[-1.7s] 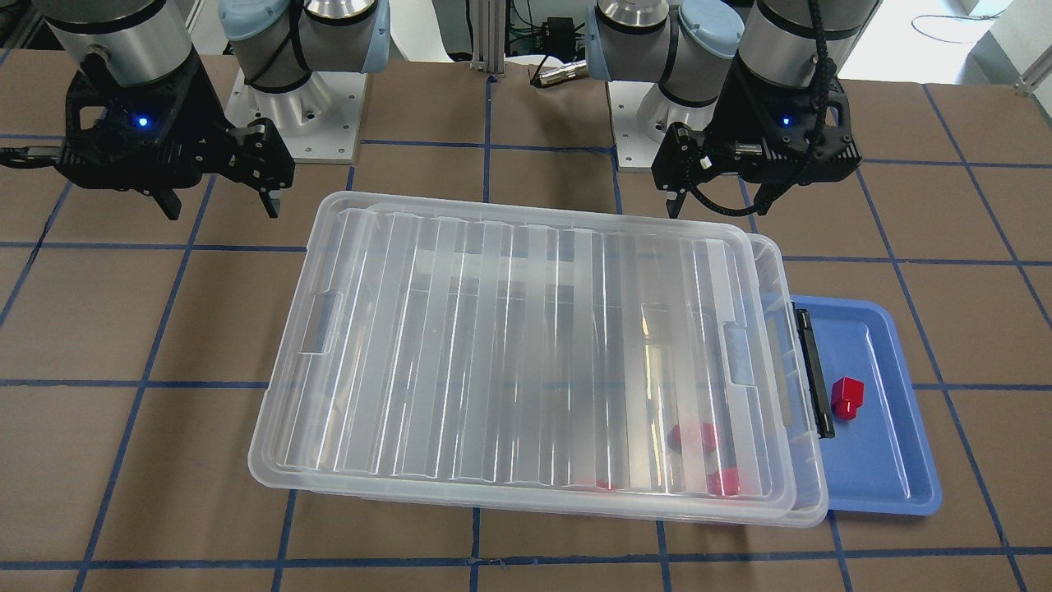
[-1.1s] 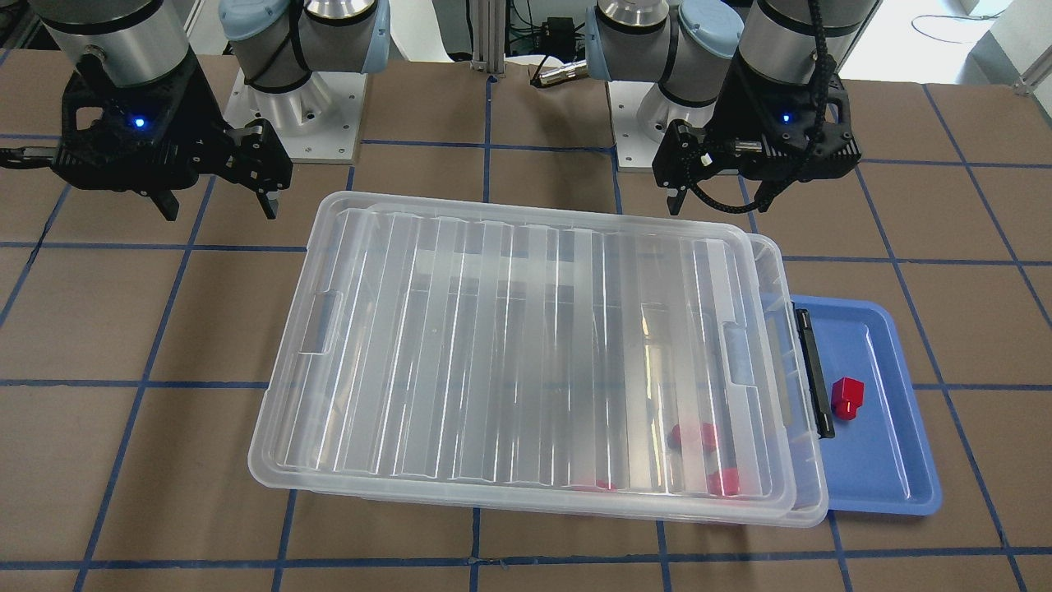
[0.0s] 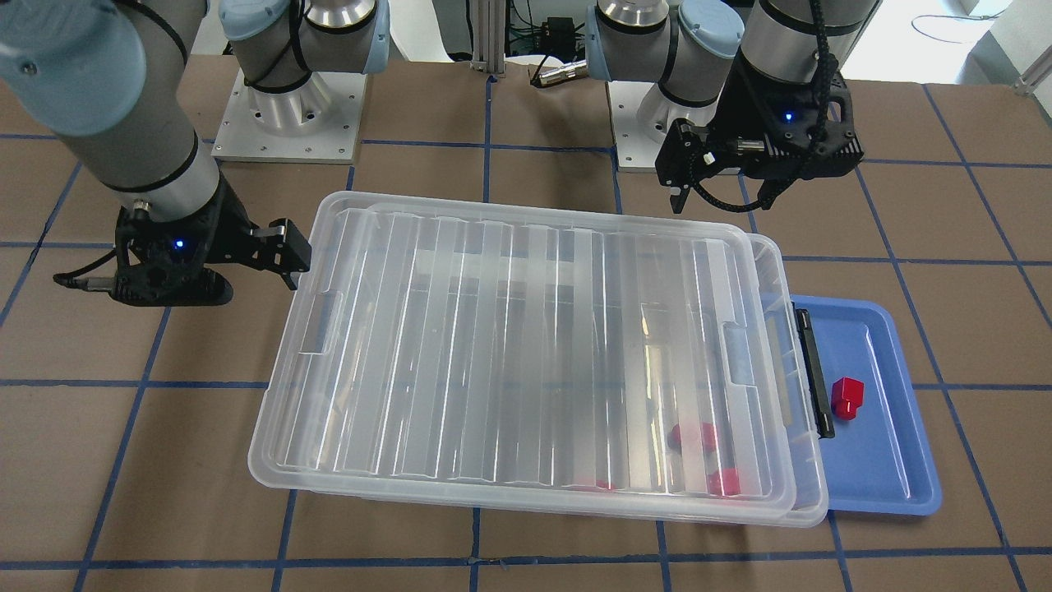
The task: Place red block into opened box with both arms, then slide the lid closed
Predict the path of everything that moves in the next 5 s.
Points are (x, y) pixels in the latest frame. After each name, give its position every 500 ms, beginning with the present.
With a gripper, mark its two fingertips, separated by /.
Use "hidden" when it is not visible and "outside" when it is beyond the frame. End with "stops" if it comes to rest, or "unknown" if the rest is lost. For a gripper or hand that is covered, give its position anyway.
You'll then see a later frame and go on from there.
clear plastic lid: (529, 349) (529, 349) (529, 349) (527, 349) (525, 349) (509, 348) (481, 346) (441, 345) (413, 343) (392, 342) (381, 341)
robot's left gripper: (758, 206)/(678, 209) (763, 204)/(683, 208) (771, 203)/(692, 207) (775, 199)/(695, 204) (783, 193)/(705, 199) (787, 194)/(709, 200) (788, 194)/(710, 200) (789, 193)/(711, 199) (789, 192)/(711, 199) (788, 192)/(710, 199) (805, 193)/(727, 199)
robot's right gripper: (289, 280)/(209, 282) (287, 314)/(211, 315) (302, 321)/(228, 324) (304, 328)/(231, 331) (297, 334)/(225, 336) (278, 338)/(206, 340) (247, 340)/(173, 343) (206, 343)/(131, 347) (174, 342)/(98, 347) (154, 339)/(77, 346) (135, 337)/(58, 342)

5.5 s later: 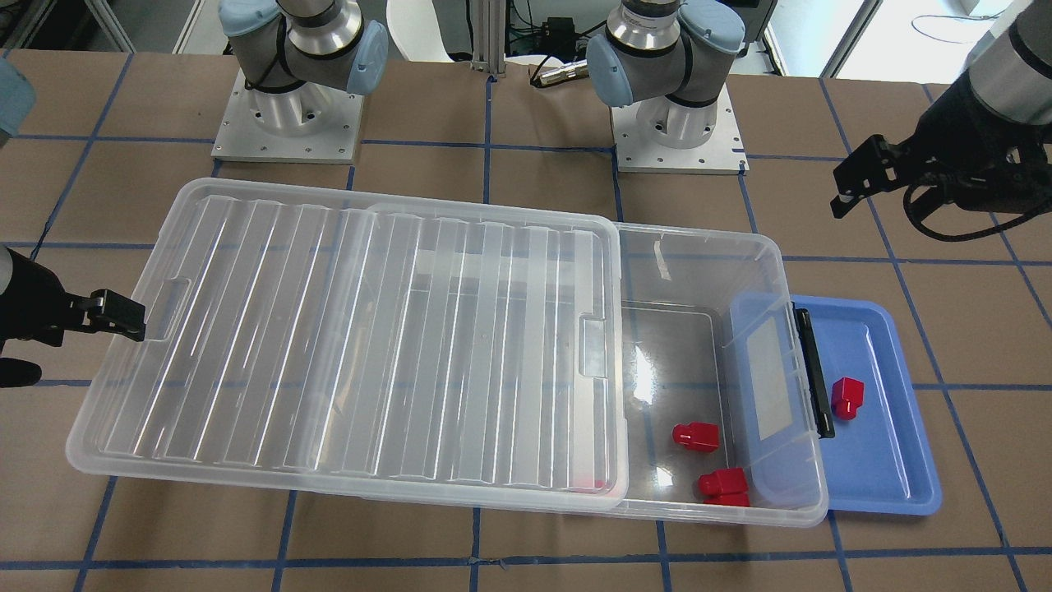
red block: (847, 396) (847, 396) (847, 396) (847, 396) (847, 396) (847, 396) (867, 394) (894, 392) (867, 360) (798, 345) (721, 356)
robot's left gripper: (905, 216)/(833, 213) (937, 296)/(871, 284) (936, 347)/(875, 332) (916, 372)/(860, 355) (898, 388)/(845, 371) (872, 394)/(822, 377) (857, 396)/(822, 383) (882, 391)/(862, 385) (915, 339)/(890, 333) (789, 327)/(763, 324) (724, 353)/(700, 350)
robot's right gripper: (136, 333)/(58, 338) (134, 325)/(51, 332) (95, 268)/outside (97, 253)/outside (129, 252)/(32, 251) (134, 252)/(38, 252) (135, 253)/(40, 253) (140, 253)/(46, 253) (116, 250)/(17, 247) stops

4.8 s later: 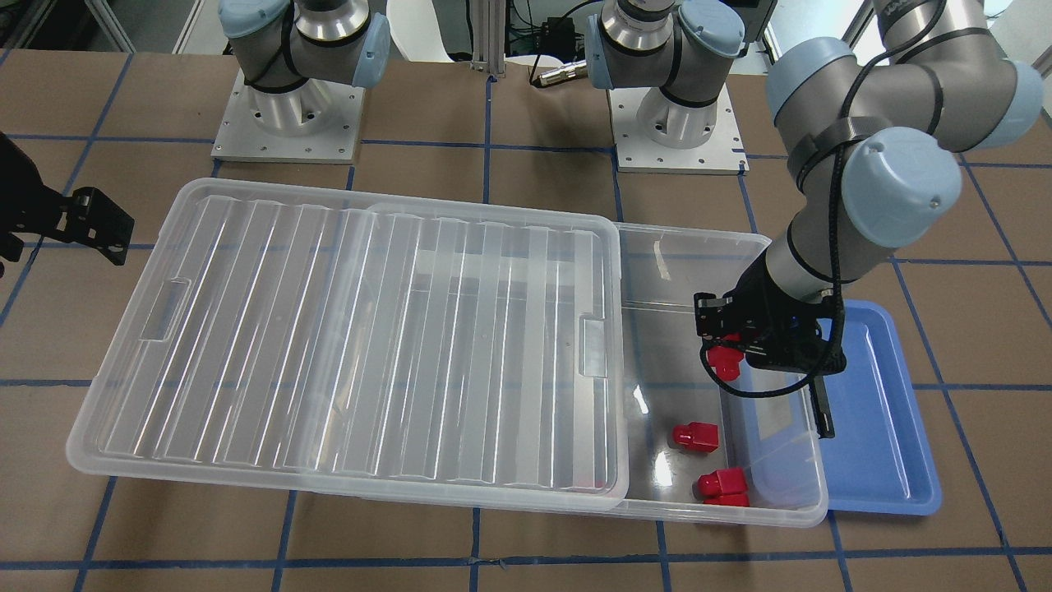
red block: (725, 357) (711, 355) (697, 354) (683, 352) (672, 354) (662, 357) stops
robot's left gripper: (733, 343)/(708, 341) (708, 352)/(686, 350) (693, 347)/(672, 345) (685, 343)/(665, 342) (698, 349)/(658, 346) (732, 334)/(678, 331) (769, 272)/(698, 265) (777, 237)/(697, 228) (773, 229)/(692, 220) (781, 212)/(701, 210) (783, 204)/(703, 204)
robot's right gripper: (117, 256)/(19, 253) (118, 257)/(20, 253) (118, 257)/(21, 253) (119, 258)/(21, 254) (119, 258)/(21, 254) (117, 262)/(21, 259) (76, 296)/outside (82, 322)/outside (102, 314)/(21, 315) (117, 308)/(38, 310) (127, 309)/(48, 310)

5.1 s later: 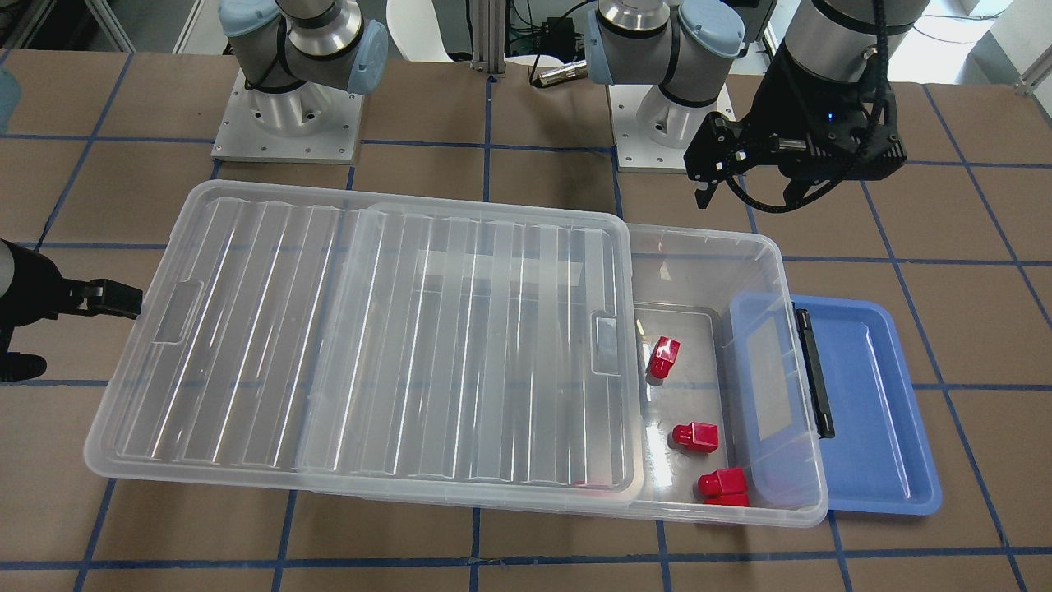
clear plastic lid: (383, 340) (420, 342) (455, 344) (488, 346) (513, 347) (526, 347) stops
robot's right gripper: (132, 310)/(53, 310) (170, 314)/(91, 313) (208, 318)/(130, 316) (239, 320)/(162, 318) (266, 320)/(190, 318) (278, 318)/(202, 317) (283, 319)/(208, 318) (264, 325)/(183, 323) (225, 287)/(131, 283) (236, 253)/(141, 250) (259, 242)/(170, 241)

